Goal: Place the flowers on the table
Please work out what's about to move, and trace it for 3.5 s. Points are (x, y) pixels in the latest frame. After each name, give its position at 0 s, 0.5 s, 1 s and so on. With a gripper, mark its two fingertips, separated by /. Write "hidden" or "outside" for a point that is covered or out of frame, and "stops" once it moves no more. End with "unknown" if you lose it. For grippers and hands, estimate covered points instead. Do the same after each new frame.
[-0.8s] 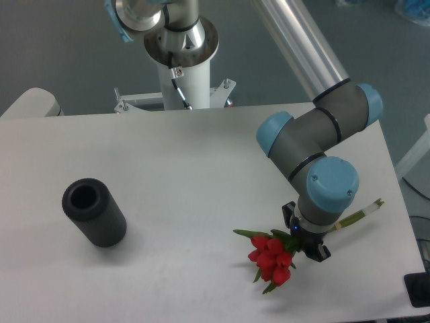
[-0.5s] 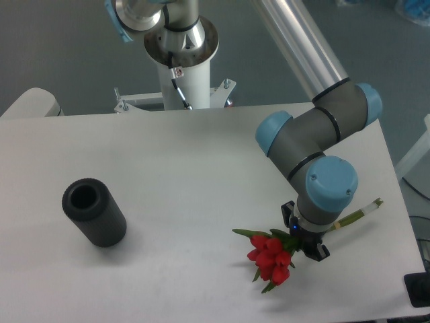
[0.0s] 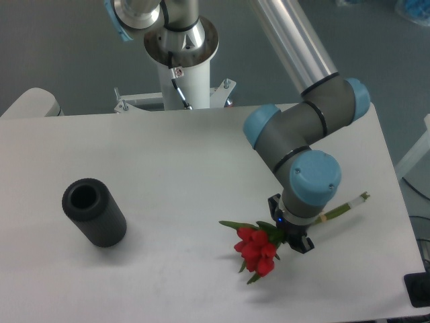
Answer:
red tulip bouquet: (284, 236) (252, 214) (221, 195) (206, 201) (198, 208) stops
gripper: (287, 238)/(287, 238) (251, 214)/(251, 214) (222, 194)/(222, 194) (205, 203)/(197, 189) (223, 218)/(205, 188) (266, 241)/(244, 210) (295, 256)/(275, 223) unknown

